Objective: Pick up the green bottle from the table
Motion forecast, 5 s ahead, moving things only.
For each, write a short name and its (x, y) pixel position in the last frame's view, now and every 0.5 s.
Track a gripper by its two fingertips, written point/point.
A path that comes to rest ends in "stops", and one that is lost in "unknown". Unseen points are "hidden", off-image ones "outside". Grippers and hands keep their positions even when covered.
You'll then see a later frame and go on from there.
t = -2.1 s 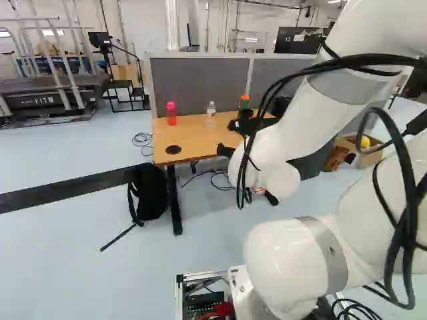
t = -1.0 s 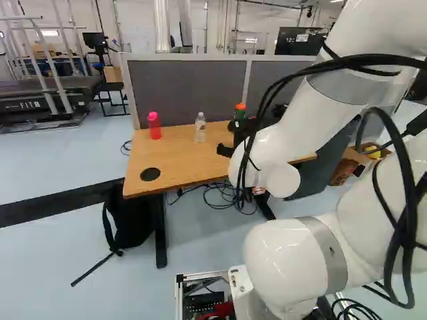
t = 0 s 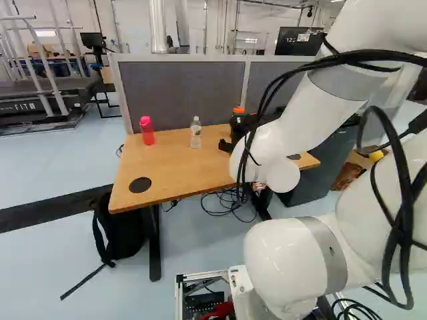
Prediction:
robot's right gripper: (220, 139)/(249, 138) (226, 126)/(254, 127) (229, 114)/(257, 116) (232, 103)/(259, 105) (234, 95)/(260, 97) (234, 100)/(258, 101) (231, 107)/(254, 108) (228, 111)/(251, 112) (227, 110)/(249, 111) (222, 113)/(243, 114) (223, 115)/(240, 116)

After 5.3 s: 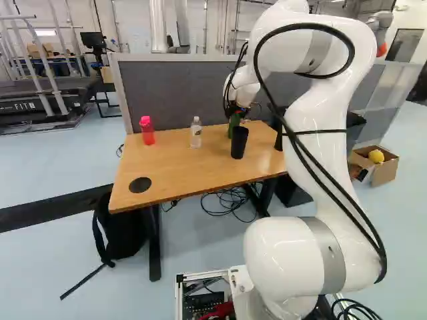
green bottle with orange cap: (235, 124) (235, 121) (236, 116) (236, 112) (237, 108) stops
robot's right gripper: (226, 116)/(237, 116) (227, 113)/(237, 113) (227, 107)/(238, 108) (228, 103)/(239, 103) (228, 97)/(240, 98) (229, 92)/(241, 92) stops

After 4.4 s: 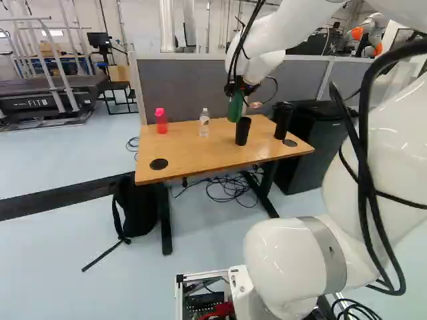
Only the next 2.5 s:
green bottle with orange cap: (236, 105) (236, 105) (236, 106) (235, 110) (234, 117) (234, 128)
robot's right gripper: (226, 92)/(239, 92) (226, 92)/(239, 93) (225, 93)/(239, 94) (225, 98)/(238, 98) (224, 107)/(237, 107) (224, 119)/(237, 119)

